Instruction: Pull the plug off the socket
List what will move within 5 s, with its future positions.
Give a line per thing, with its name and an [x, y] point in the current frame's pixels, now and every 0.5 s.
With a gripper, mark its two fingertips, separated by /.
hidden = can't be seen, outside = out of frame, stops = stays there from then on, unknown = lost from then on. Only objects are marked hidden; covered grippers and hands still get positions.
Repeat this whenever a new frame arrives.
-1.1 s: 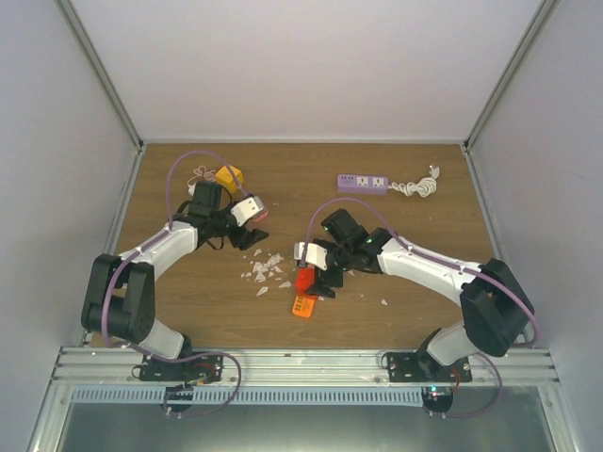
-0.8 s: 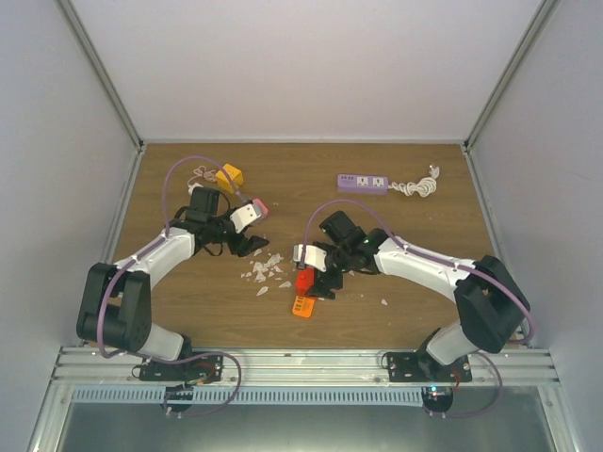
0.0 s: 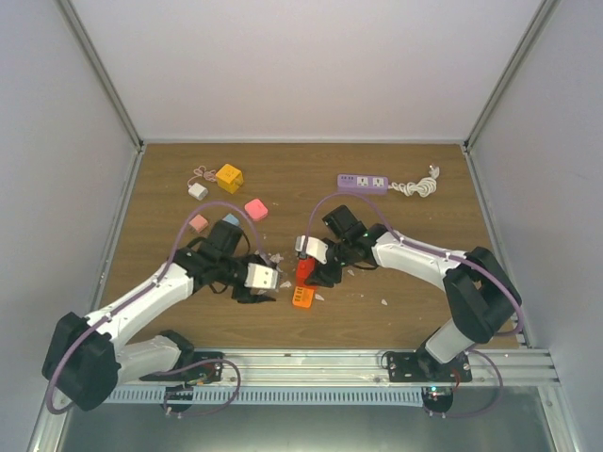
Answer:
red cube plug: [306, 271] [308, 269] [309, 266] [312, 262] [317, 251] [327, 224] [323, 201] [319, 201] [317, 203] [303, 209] [247, 231]
robot's left gripper: [278, 274]/[274, 299] [302, 299]/[294, 323] [306, 290]/[303, 306] [307, 292]/[305, 304] [310, 289]/[307, 304] [305, 252]/[306, 282] [289, 196]/[306, 231] [304, 192]/[319, 224] [306, 195]/[318, 218] [291, 197]/[303, 218] [237, 218]/[250, 236]
robot's right gripper: [306, 283]/[309, 262] [307, 281]/[310, 260] [307, 280]/[310, 259] [308, 277]/[311, 257] [313, 267]/[317, 248] [324, 227]/[333, 211] [321, 201]/[331, 191] [316, 202]/[324, 197] [313, 203]/[320, 200] [310, 208]/[321, 201] [311, 217]/[321, 202]

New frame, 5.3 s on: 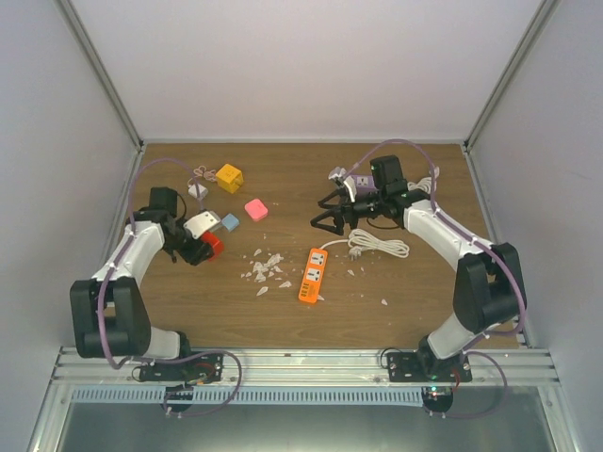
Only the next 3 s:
red cube plug: [210, 246] [197, 253] stops
orange power strip with white cord: [313, 275] [313, 275] [313, 275] [313, 275] [308, 251] [345, 218] [370, 205]
robot's left gripper: [198, 240]/[212, 254] [184, 249]/[198, 261] [179, 241]/[201, 260] [176, 221]/[199, 241] [180, 216]/[203, 236] [181, 213]/[204, 233] [183, 209]/[206, 229]
robot's right gripper: [312, 223]/[319, 205] [320, 238]/[329, 213] [333, 249]/[337, 218] [335, 259]/[333, 238] [340, 230]/[340, 229] [389, 216]/[389, 215] [416, 218]/[424, 204]

